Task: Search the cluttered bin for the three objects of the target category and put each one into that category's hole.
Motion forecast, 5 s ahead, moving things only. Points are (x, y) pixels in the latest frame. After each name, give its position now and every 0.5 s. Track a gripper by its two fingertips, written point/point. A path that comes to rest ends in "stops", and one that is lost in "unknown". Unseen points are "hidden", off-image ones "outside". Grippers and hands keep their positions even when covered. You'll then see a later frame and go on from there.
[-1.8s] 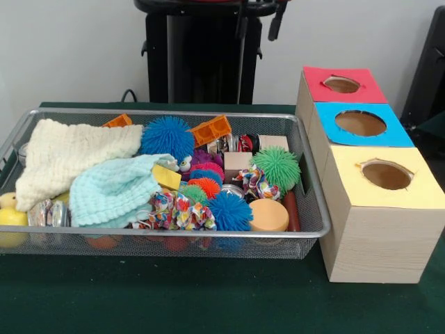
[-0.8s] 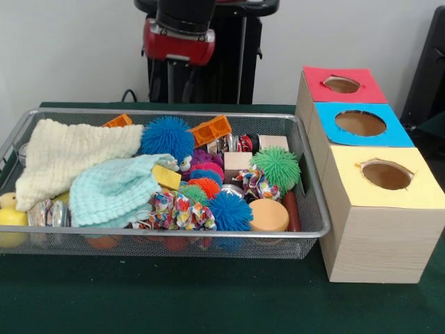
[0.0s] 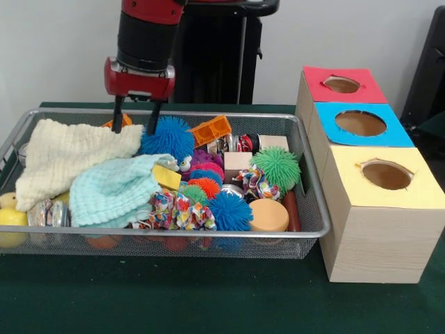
cream cloth: (68, 156) (68, 156) (68, 157) (68, 158) (70, 159) (70, 158) (70, 156) (99, 150) (134, 138) (181, 130) (211, 135)
mint green cloth: (117, 191) (117, 191) (116, 191) (115, 191) (116, 191) (116, 190) (117, 185) (130, 172) (151, 159) (201, 151) (236, 167)
gripper: (141, 135)/(116, 134) (129, 157)/(105, 157) (123, 172)/(100, 172) (121, 170)/(98, 170) (111, 169)/(111, 169) (113, 168)/(113, 168) (113, 152)/(113, 152) (134, 128)/(134, 128) (185, 116)/(185, 116) (232, 107)/(232, 107) (264, 107)/(264, 107)

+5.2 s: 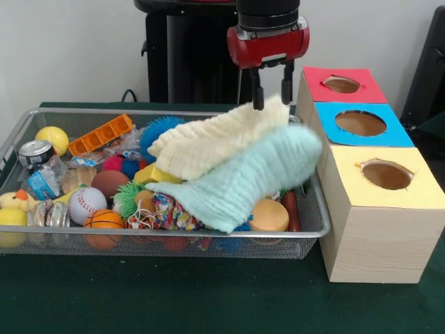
cream cloth: (217, 139) (214, 155) stops
mint green cloth: (243, 179) (245, 197) stops
gripper: (274, 105)/(267, 107) (284, 103)/(259, 109) (264, 103)/(240, 109) (193, 108)/(168, 113) (134, 119)/(109, 126) (120, 129)/(98, 139) (144, 141)/(124, 153) (149, 152)/(130, 164) (148, 158)/(130, 170) (154, 154)/(137, 167) (151, 151)/(134, 164)

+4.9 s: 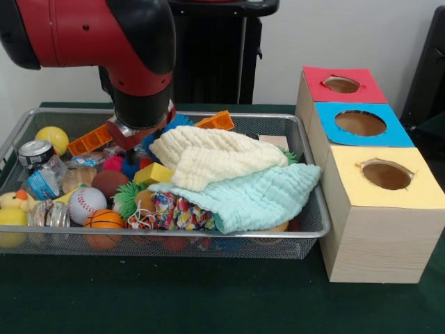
crushed clear plastic bottle: (132, 147) (131, 146) (130, 146) (131, 147) (130, 148) (129, 146) (122, 134) (109, 107) (129, 102) (183, 100) (241, 88)
gripper: (152, 151)/(134, 164) (142, 145)/(125, 158) (138, 144)/(121, 157) (140, 145)/(123, 158) (135, 149)/(128, 153) (135, 148)/(129, 153) (122, 126)/(115, 131) (108, 93)/(100, 97) (135, 92)/(127, 96) (188, 86)/(180, 92) (250, 73)/(243, 78)

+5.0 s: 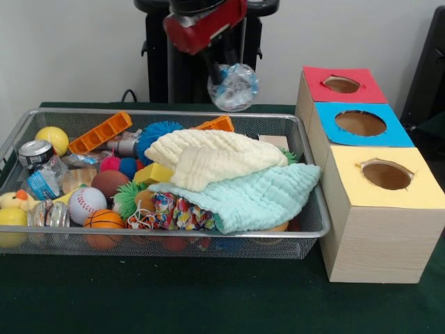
crushed clear plastic bottle: (233, 88) (310, 88) (370, 91) (365, 101) (351, 108) (352, 101) (355, 99) (358, 101) (358, 102) (360, 101) (362, 100)
gripper: (238, 74)/(232, 80) (315, 76)/(310, 81) (373, 82)/(369, 88) (359, 92)/(355, 97) (345, 97)/(340, 103) (347, 89)/(342, 95) (350, 88)/(345, 93) (354, 92)/(349, 97) (353, 92)/(349, 97) (354, 91)/(347, 98) (357, 88)/(344, 102)

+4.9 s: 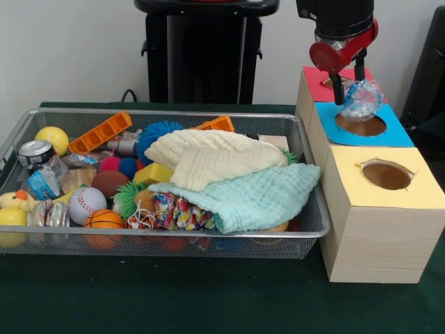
gripper: (357, 88)/(344, 102) (356, 88)/(343, 102) (356, 88)/(343, 102) (352, 89)/(338, 103) (315, 83)/(301, 95) (248, 82)/(229, 92) (151, 92)/(128, 100) (105, 107)/(80, 115) (93, 115)/(68, 122) (85, 121)/(60, 128) (71, 145)/(46, 151)

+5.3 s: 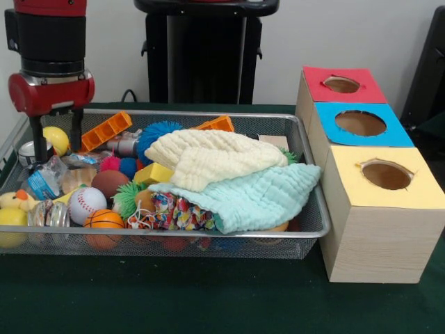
plastic bottle with blue label: (44, 181) (44, 181) (44, 181) (44, 181) (44, 181) (44, 181) (44, 181) (44, 182) (44, 183) (43, 180) (36, 168)
gripper: (69, 156)/(45, 163) (70, 172)/(48, 180) (70, 180)/(48, 189) (65, 182)/(43, 191) (66, 174)/(45, 184) (67, 167)/(46, 177) (66, 167)/(46, 177) (67, 168)/(49, 177) (59, 173)/(59, 173) (59, 172)/(59, 172) (49, 142)/(49, 142)

